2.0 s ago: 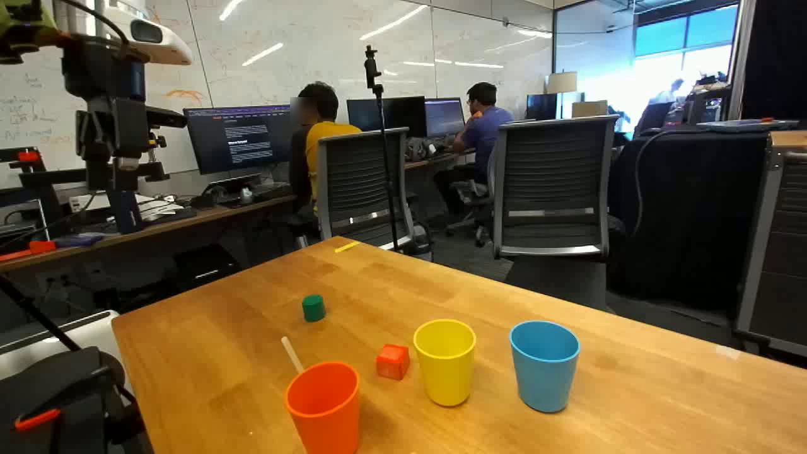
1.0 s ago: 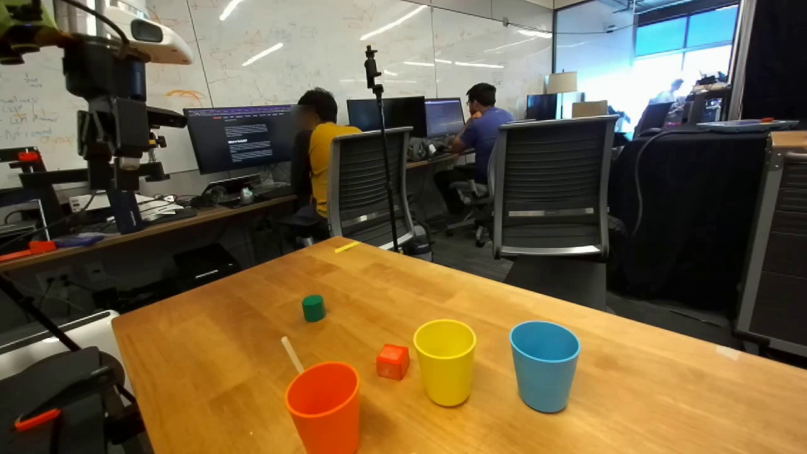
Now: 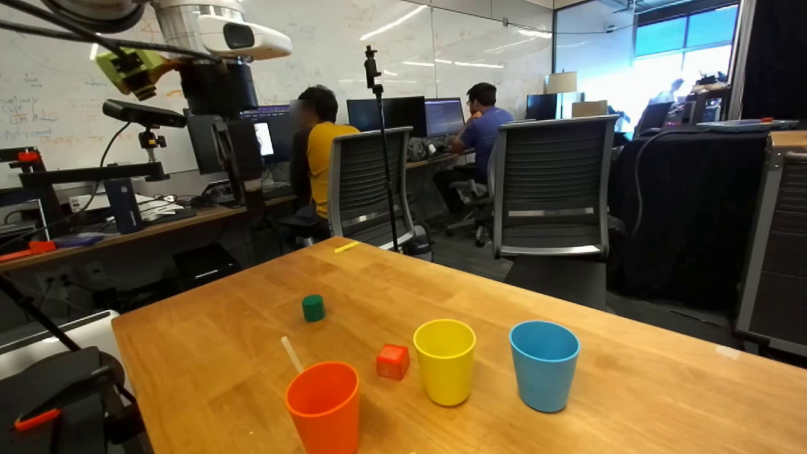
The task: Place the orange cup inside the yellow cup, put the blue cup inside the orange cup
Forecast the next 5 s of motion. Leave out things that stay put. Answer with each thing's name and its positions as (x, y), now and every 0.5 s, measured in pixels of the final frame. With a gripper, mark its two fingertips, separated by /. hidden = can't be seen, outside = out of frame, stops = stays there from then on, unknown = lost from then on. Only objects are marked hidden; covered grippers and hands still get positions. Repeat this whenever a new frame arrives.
orange cup: (324, 410) (324, 410) (324, 410) (324, 410) (324, 410) (325, 410) (330, 406) (331, 390) (325, 346) (340, 297) (375, 276)
gripper: (257, 208)/(243, 198) (296, 244)/(286, 227) (316, 287)/(311, 261) (317, 328)/(317, 294) (318, 368)/(320, 327) (331, 386)/(331, 349) (333, 384)/(333, 373) (334, 373)/(334, 370) (321, 327)/(321, 325) (338, 271)/(338, 269) (373, 234)/(372, 232)

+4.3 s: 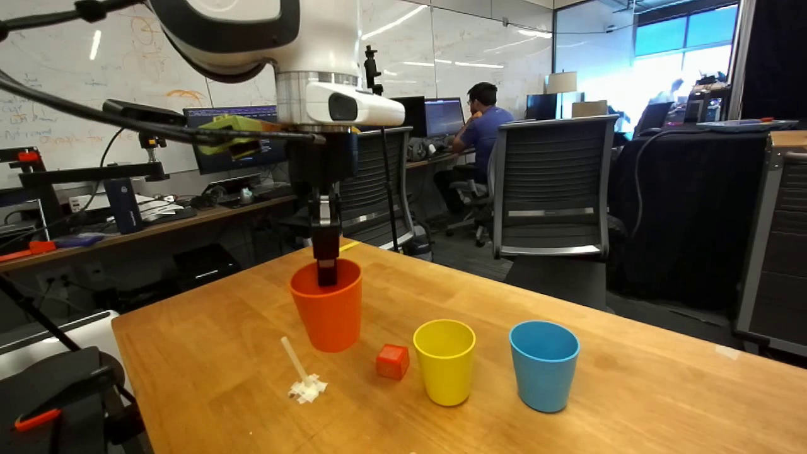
orange cup: (328, 304) (363, 283) (399, 261) (424, 255) (430, 277) (436, 300) (440, 320) (442, 338) (443, 335) (439, 340) (441, 343)
gripper: (328, 287)/(328, 285) (362, 243)/(361, 242) (394, 227)/(394, 226) (427, 240)/(426, 239) (438, 264)/(438, 262) (437, 288)/(436, 286) (432, 301)/(431, 299) (435, 323)/(435, 321) (441, 316)/(441, 314) (435, 321)/(434, 319) (438, 333)/(435, 316)

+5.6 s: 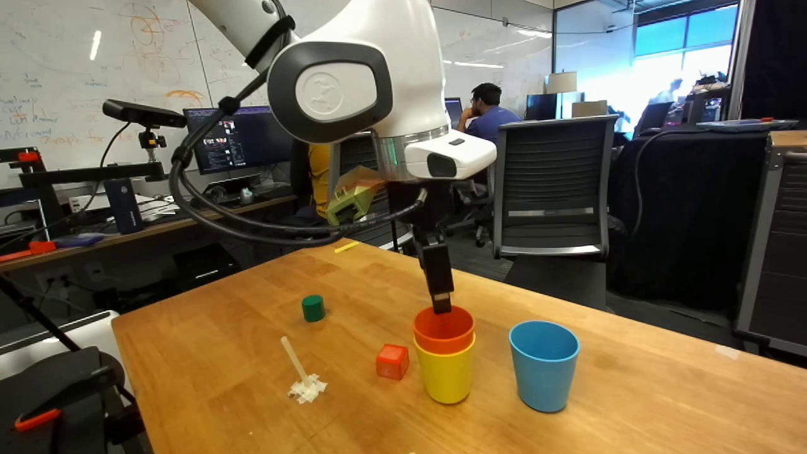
blue cup: (545, 364) (545, 364) (545, 364) (545, 364) (545, 364) (545, 364) (544, 364) (542, 361) (540, 359) (531, 334) (519, 302)
gripper: (443, 313)/(431, 277) (456, 282)/(445, 247) (482, 277)/(474, 238) (509, 290)/(502, 249) (530, 299)/(521, 258) (535, 312)/(526, 273) (535, 335)/(527, 294) (533, 339)/(528, 314) (533, 328)/(532, 325) (534, 325)/(534, 323) (516, 297)/(515, 295)

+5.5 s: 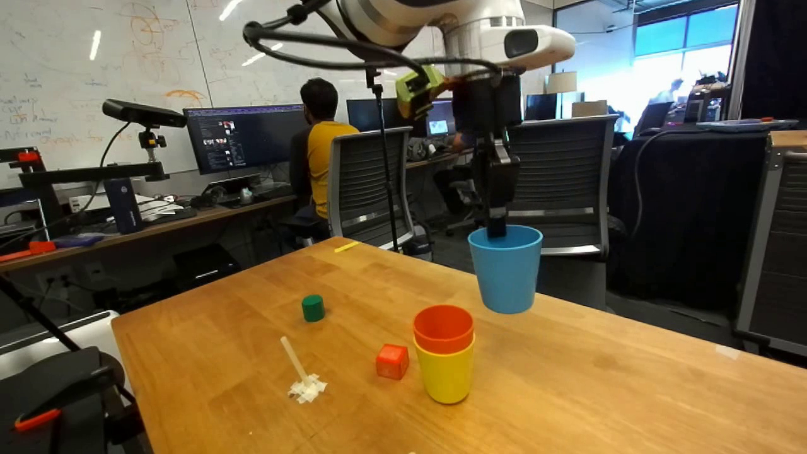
blue cup: (506, 267) (458, 238) (429, 262) (428, 277) (434, 286) (435, 298) (438, 311) (440, 323) (441, 333) stops
gripper: (500, 239)/(499, 238) (453, 206)/(452, 206) (425, 230)/(424, 230) (425, 245)/(425, 244) (426, 257)/(425, 256) (427, 269)/(426, 268) (428, 283)/(426, 282) (431, 296)/(426, 291) (441, 296)/(421, 278) (402, 280)/(371, 263) unknown

